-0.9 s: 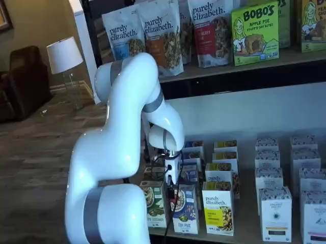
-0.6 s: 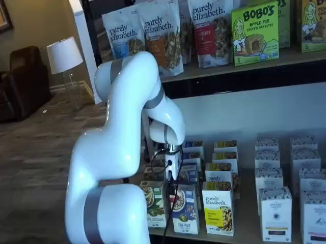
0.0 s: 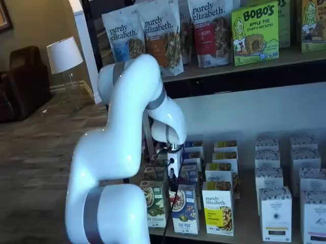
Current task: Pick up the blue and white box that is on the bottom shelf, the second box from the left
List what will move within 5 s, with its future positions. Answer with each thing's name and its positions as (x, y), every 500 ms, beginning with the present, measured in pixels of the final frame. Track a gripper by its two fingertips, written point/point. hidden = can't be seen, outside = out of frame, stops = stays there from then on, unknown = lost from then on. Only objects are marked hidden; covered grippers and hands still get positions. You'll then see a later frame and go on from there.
gripper: (174, 190)/(178, 175) (176, 191)/(180, 177) (176, 193)/(180, 179) (177, 196)/(181, 183) (179, 199)/(182, 186) (179, 200)/(183, 187) (177, 203)/(181, 190) (177, 203)/(180, 192) (177, 203)/(179, 194) stops

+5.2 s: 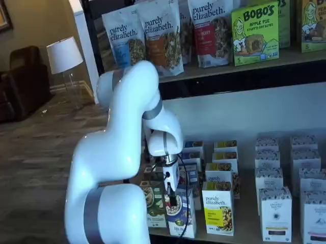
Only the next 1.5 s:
blue and white Flax Plus box: (180, 211) (175, 211) (169, 211) (166, 210)
gripper: (174, 202)/(177, 194) (168, 201)/(171, 193) (161, 200)/(164, 191) (159, 199)/(162, 189)

